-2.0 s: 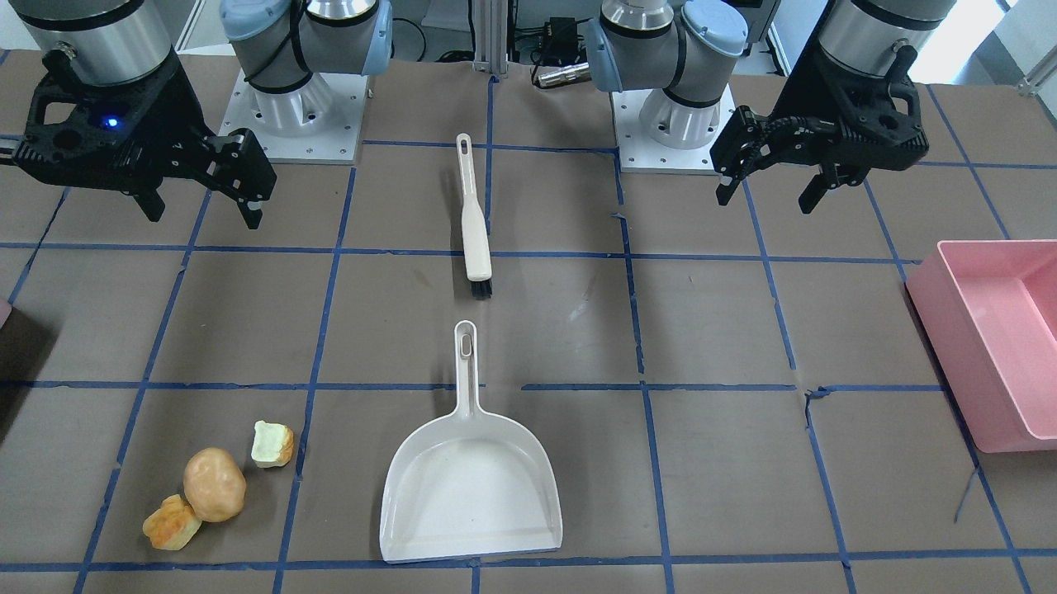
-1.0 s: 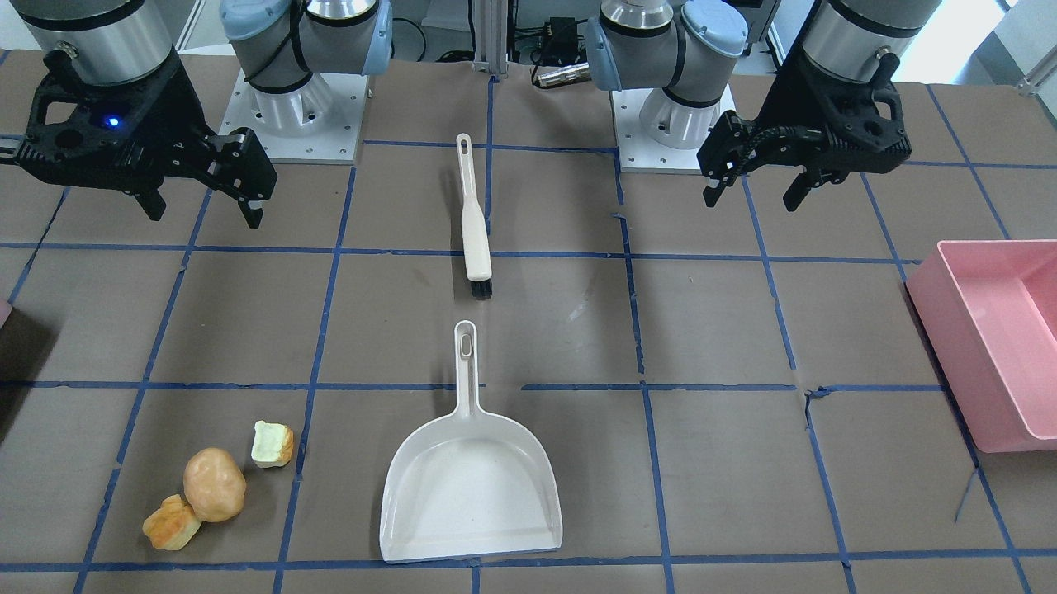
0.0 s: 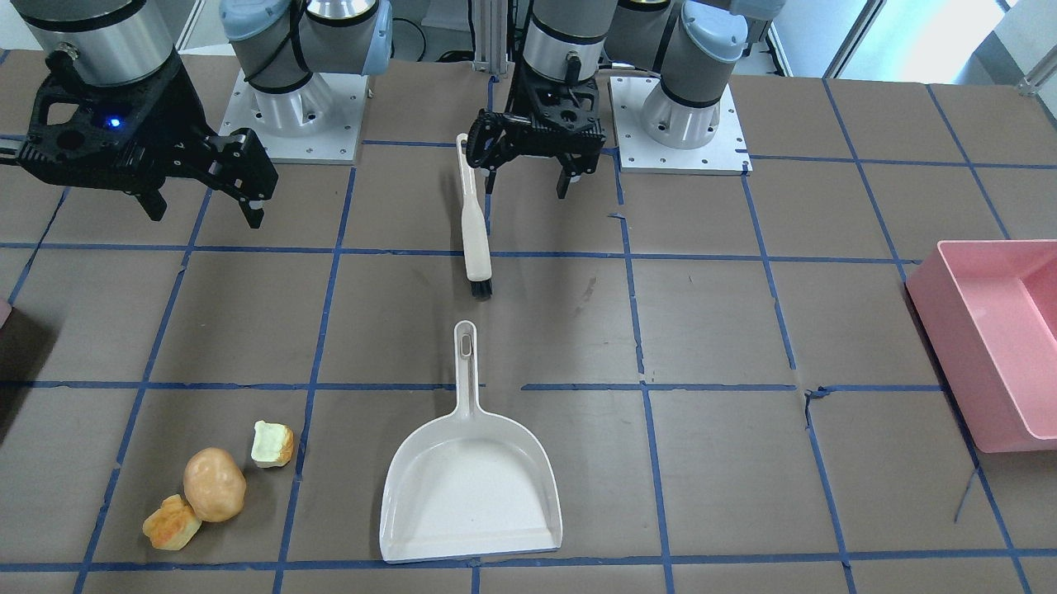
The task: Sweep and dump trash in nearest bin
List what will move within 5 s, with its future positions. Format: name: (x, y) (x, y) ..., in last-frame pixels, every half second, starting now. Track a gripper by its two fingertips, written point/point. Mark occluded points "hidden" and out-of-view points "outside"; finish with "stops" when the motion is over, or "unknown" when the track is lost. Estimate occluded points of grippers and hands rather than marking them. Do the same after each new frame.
white hand brush with black bristles: (474, 219) (474, 219) (474, 219) (474, 219) (474, 219) (474, 219) (473, 219) (469, 219) (466, 218) (499, 225) (537, 233)
robot's left gripper: (557, 196)/(492, 193) (519, 184)/(461, 183) (504, 174)/(450, 179) (480, 184)/(428, 187) (492, 185)/(441, 185) (492, 186)/(442, 185) (491, 183)/(441, 182) (486, 181)/(444, 180) (471, 178)/(457, 177) (482, 150)/(467, 149) (502, 136)/(486, 135)
robot's right gripper: (256, 222)/(167, 215) (257, 222)/(168, 215) (257, 222)/(168, 215) (258, 223)/(170, 216) (258, 223)/(170, 216) (258, 223)/(170, 216) (258, 223)/(170, 216) (259, 223)/(171, 216) (259, 223)/(171, 216) (263, 228)/(176, 223) (307, 241)/(225, 239)

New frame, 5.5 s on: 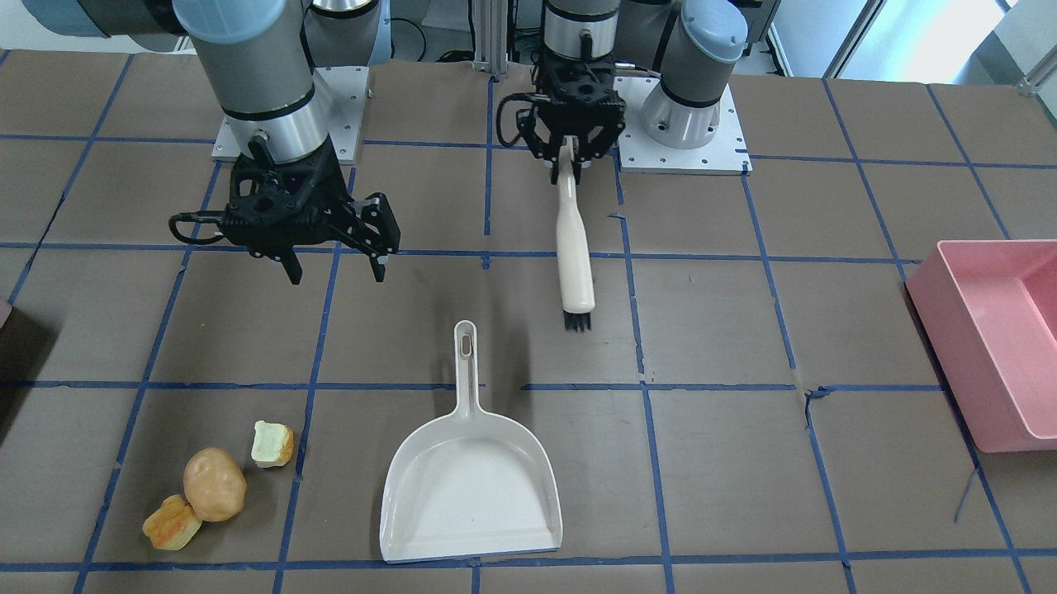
white hand brush with black bristles: (571, 241) (691, 309) (773, 355) (773, 356) (736, 373) (702, 387) (658, 391) (569, 403) (452, 422) (369, 438) (323, 443)
white plastic dustpan: (471, 469) (471, 469) (471, 469) (471, 469) (472, 470) (457, 475) (361, 475) (218, 456) (93, 433) (51, 426) (56, 437)
robot's left gripper: (576, 185)/(558, 185) (723, 258)/(705, 259) (759, 280)/(741, 281) (757, 281)/(740, 281) (736, 287)/(718, 287) (686, 301)/(667, 302) (669, 303)/(650, 303) (562, 326)/(543, 326) (456, 337)/(436, 338) (365, 361)/(345, 361) (315, 369)/(295, 369)
robot's right gripper: (380, 278)/(304, 280) (478, 333)/(411, 339) (492, 358)/(431, 363) (492, 361)/(435, 365) (476, 366)/(453, 368) (466, 369)/(444, 372) (361, 356)/(335, 362) (188, 328)/(158, 338) (27, 311)/outside outside outside

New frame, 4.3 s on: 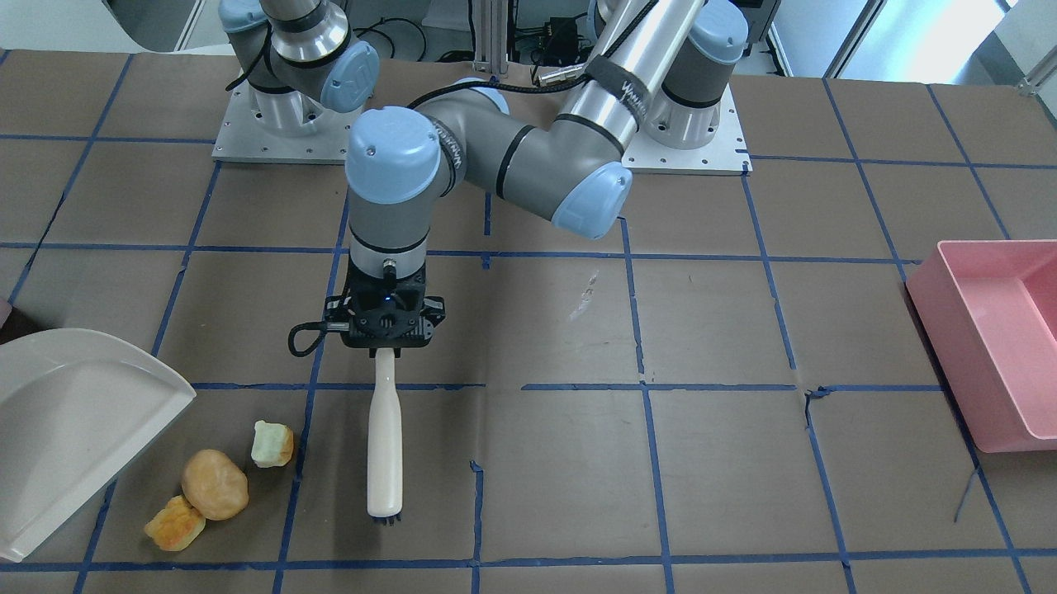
white hand brush with black bristles: (385, 436) (338, 442) (292, 447) (274, 452) (251, 459) (219, 467) (168, 441) (135, 414) (129, 393) (185, 393) (241, 394)
white plastic dustpan: (50, 422) (55, 433) (60, 445) (64, 463) (75, 470) (89, 470) (91, 469) stops
round brown potato: (215, 483) (215, 483) (215, 483) (214, 483) (200, 479) (181, 472) (130, 462) (115, 459) (126, 462) stops
orange-crusted bread chunk: (172, 523) (172, 523) (172, 523) (172, 523) (171, 525) (170, 528) (152, 523) (142, 520) stops
pale yellow-green bread chunk: (272, 444) (266, 445) (259, 445) (253, 445) (238, 438) (219, 426) (203, 410) stops
robot's left gripper: (394, 354)/(374, 354) (322, 366)/(302, 367) (306, 372)/(287, 372) (301, 375)/(282, 374) (288, 390)/(269, 388) (256, 391)/(236, 389) (206, 366)/(186, 363) (158, 333)/(137, 328) (187, 324)/(166, 320) (295, 334)/(275, 333) (290, 324)/(271, 324)

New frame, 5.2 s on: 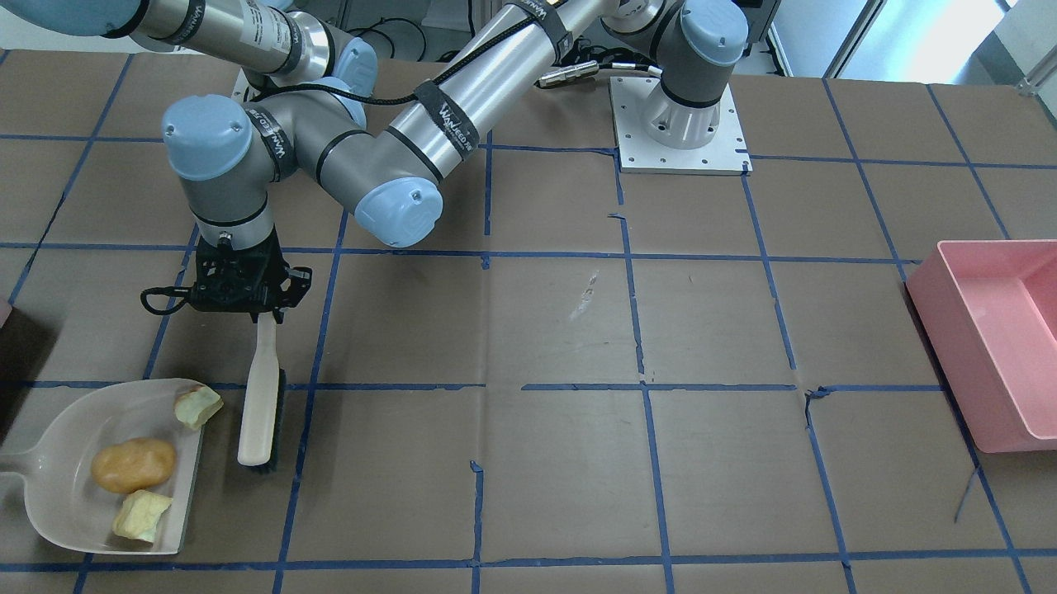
white hand brush with black bristles: (261, 394) (222, 402) (179, 411) (157, 418) (240, 413) (376, 372) (486, 315) (486, 283) (487, 251) (482, 247) (479, 244)
white plastic dustpan: (97, 467) (97, 467) (98, 467) (97, 468) (85, 473) (44, 463) (3, 449) hidden hidden hidden hidden
round brown potato: (134, 465) (133, 465) (133, 465) (131, 465) (116, 470) (61, 453) (7, 432) hidden hidden hidden hidden
orange-crusted bread chunk: (142, 516) (142, 516) (142, 517) (136, 519) (113, 525) hidden hidden hidden hidden hidden hidden
pale yellow-green bread chunk: (198, 406) (192, 408) (186, 411) (178, 415) (167, 420) (118, 418) (69, 412) hidden hidden hidden hidden
robot's left gripper: (278, 322)/(259, 322) (233, 335)/(214, 335) (201, 337)/(180, 338) (156, 343)/(133, 342) (206, 327)/(184, 325) (409, 300)/(389, 299) (520, 227)/(502, 228) (521, 214)/(505, 216) (488, 192)/(472, 194) (485, 195)/(469, 193) (492, 199)/(477, 197)

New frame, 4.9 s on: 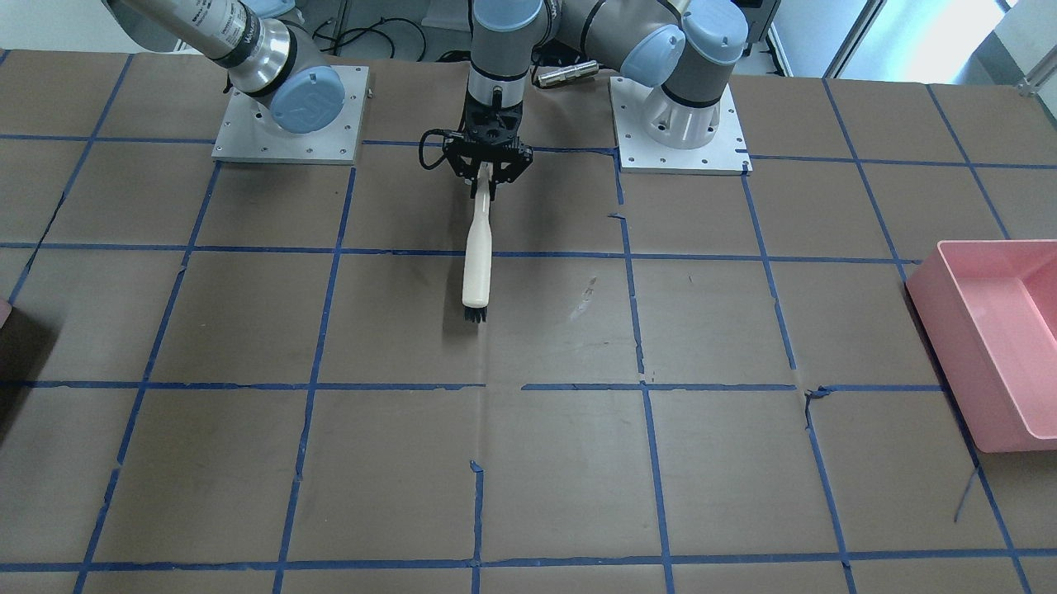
white hand brush with black bristles: (477, 246) (486, 239) (494, 233) (494, 234) (492, 234) (489, 233) (489, 233) (489, 233) (480, 229) (470, 226) (466, 224)
white plastic dustpan: hidden hidden hidden hidden (12, 354) (56, 400) (134, 448) (212, 495) (260, 496) (308, 498) (350, 497)
robot's left gripper: (489, 199)/(474, 197) (499, 194)/(484, 193) (503, 184)/(488, 182) (500, 184)/(485, 184) (497, 184)/(482, 183) (494, 182)/(479, 182) (494, 183)/(479, 182) (494, 182)/(480, 181) (494, 183)/(480, 182) (503, 182)/(471, 180) (505, 180)/(460, 177)
robot's right gripper: outside outside outside outside outside outside (111, 322)/(82, 332) (218, 362)/(191, 366) (302, 375)/(276, 378) (328, 374)/(302, 376) (358, 374)/(332, 377)

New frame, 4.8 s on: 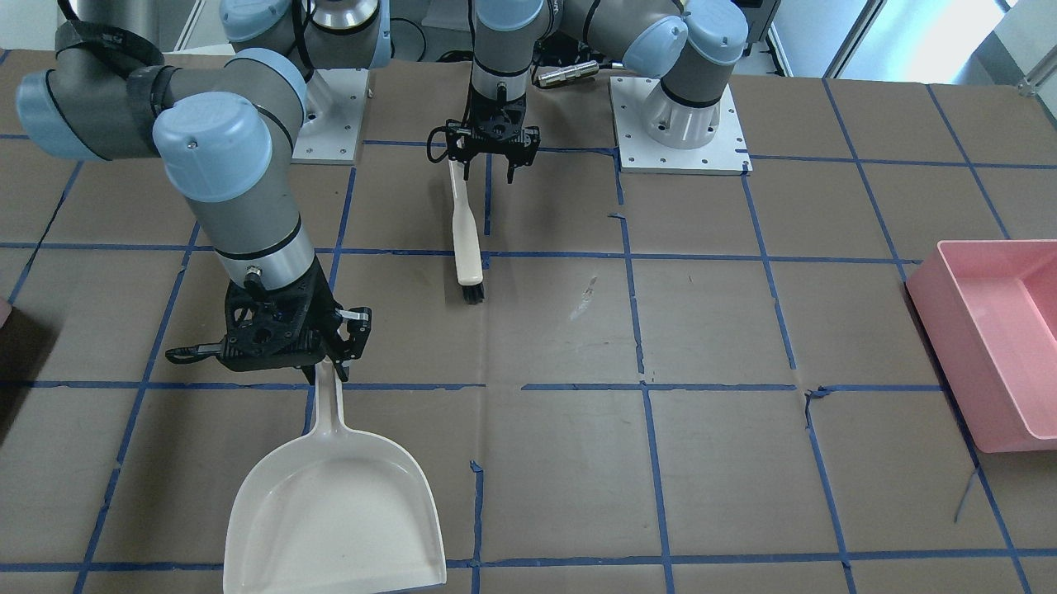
white plastic dustpan: (332, 498) (368, 496) (404, 493) (440, 490) (453, 487) (464, 483) stops
robot's left gripper: (506, 181)/(467, 179) (507, 178)/(453, 172) (545, 208)/(488, 199) (633, 253)/(572, 249) (731, 253)/(664, 252) (793, 244)/(718, 242) (809, 244)/(731, 242) (805, 241)/(726, 238) (788, 242)/(709, 237) (768, 241)/(689, 234) (768, 239)/(688, 232)
robot's right gripper: (342, 374)/(317, 377) (382, 376)/(358, 379) (424, 386)/(400, 388) (442, 379)/(419, 381) (465, 375)/(443, 377) (471, 375)/(449, 377) (474, 376)/(452, 377) (473, 376)/(452, 377) (481, 377)/(452, 376) (479, 381)/(443, 380) (434, 337)/(392, 337)

